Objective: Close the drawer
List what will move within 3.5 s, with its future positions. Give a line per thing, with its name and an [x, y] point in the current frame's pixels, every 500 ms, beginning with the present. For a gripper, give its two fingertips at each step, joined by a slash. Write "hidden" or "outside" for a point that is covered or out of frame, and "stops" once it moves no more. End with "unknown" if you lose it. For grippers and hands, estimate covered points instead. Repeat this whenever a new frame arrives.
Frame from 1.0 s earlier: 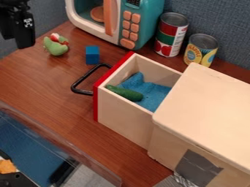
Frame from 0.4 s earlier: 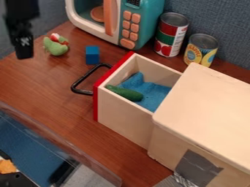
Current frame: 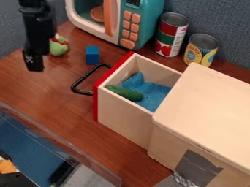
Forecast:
wooden drawer with red front and black handle: [134, 97] [134, 97] [134, 97] [156, 109] [179, 120] [187, 125] [192, 128] [192, 128]
black robot gripper: [36, 70]/[42, 56] [51, 79]/[64, 65] [65, 87]/[86, 75] [83, 102]/[103, 91] [100, 118]/[119, 106] [104, 125]/[122, 112] [88, 116]/[102, 101] [44, 80]/[49, 66]

